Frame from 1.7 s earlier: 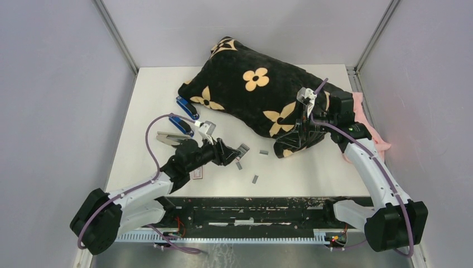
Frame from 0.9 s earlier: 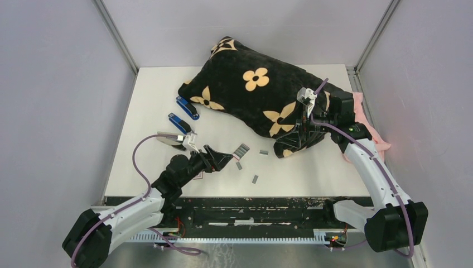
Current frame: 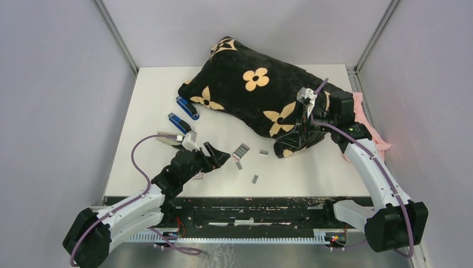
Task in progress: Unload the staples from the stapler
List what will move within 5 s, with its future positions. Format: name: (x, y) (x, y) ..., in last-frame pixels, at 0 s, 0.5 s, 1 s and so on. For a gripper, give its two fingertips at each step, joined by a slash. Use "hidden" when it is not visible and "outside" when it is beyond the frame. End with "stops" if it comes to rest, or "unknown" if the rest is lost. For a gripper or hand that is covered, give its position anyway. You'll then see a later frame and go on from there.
robot's left gripper: (217, 158)/(229, 154) (219, 159)/(230, 156) (220, 162)/(232, 159) (220, 163)/(232, 160) (221, 164)/(232, 161) (222, 164)/(233, 160) (219, 166)/(234, 159) (226, 166)/(243, 160) (233, 167)/(245, 165) (238, 166)/(240, 165) (234, 170)/(236, 170)

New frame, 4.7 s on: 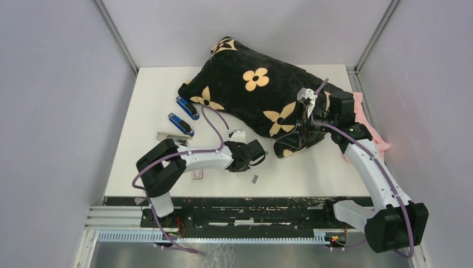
robot's left gripper: (237, 166)/(239, 166) (231, 171)/(237, 172) (224, 164)/(239, 168) (226, 164)/(242, 171) (226, 165)/(242, 171) (226, 168)/(242, 175) (228, 167)/(243, 173) stops

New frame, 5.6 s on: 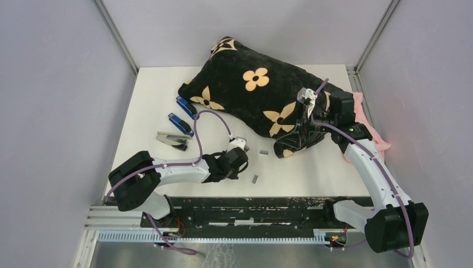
small grey staple strip: hidden hidden (239, 159) (241, 156) (242, 154) (244, 151) (246, 149) (247, 148) (247, 148) stops
robot's left gripper: (233, 169)/(236, 170) (234, 168)/(236, 169) (237, 162)/(239, 163) (240, 159)/(241, 159) (242, 157)/(244, 158) (244, 155)/(246, 156) (246, 152)/(247, 152) (246, 151)/(247, 151) (247, 150)/(248, 150) stops
robot's right gripper: (276, 139)/(280, 123) (276, 139)/(280, 122) (276, 137)/(279, 121) (275, 138)/(279, 122) (273, 138)/(276, 123) (271, 138)/(274, 123) (268, 138)/(270, 124) (267, 138)/(269, 125) (265, 139)/(267, 126) (264, 139)/(266, 127) (260, 133)/(263, 126)

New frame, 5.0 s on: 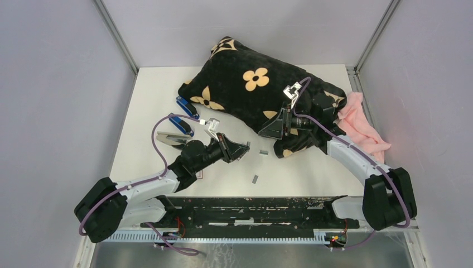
robot's left gripper: (247, 146)/(248, 146) (248, 142)/(249, 142) (250, 142)/(250, 142) (249, 141)/(250, 142) (249, 141)/(250, 142) (242, 145)/(245, 152) (223, 142)/(233, 149) (211, 136)/(227, 142) (208, 146)/(224, 150) (198, 139)/(216, 144) (195, 138)/(213, 142)
robot's right gripper: (258, 133)/(262, 126) (252, 133)/(254, 130) (250, 137)/(249, 134) (249, 139)/(248, 137) (248, 139)/(248, 138) (249, 142)/(249, 141) (251, 145)/(251, 144) (252, 145)/(252, 144) (254, 141)/(255, 140) (242, 145)/(243, 143) (240, 148)/(241, 146)

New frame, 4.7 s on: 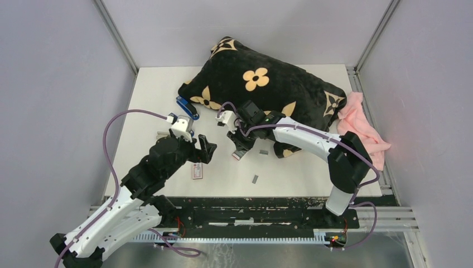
robot's left gripper: (197, 139)/(215, 144) (196, 139)/(214, 143) (194, 138)/(212, 141) (193, 137)/(211, 140) (193, 136)/(211, 139) (194, 136)/(211, 139) (202, 140)/(217, 143) (215, 156)/(225, 154) (224, 161)/(233, 160) (226, 158)/(236, 156) (226, 154)/(236, 153)
robot's right gripper: (238, 148)/(239, 146) (241, 147)/(242, 145) (236, 164)/(237, 163) (235, 168)/(236, 166) (236, 169)/(238, 167) (235, 171)/(238, 166) (243, 148)/(246, 143) (246, 147)/(248, 142) (249, 147)/(253, 143) (247, 150)/(253, 146) (244, 151)/(249, 147)

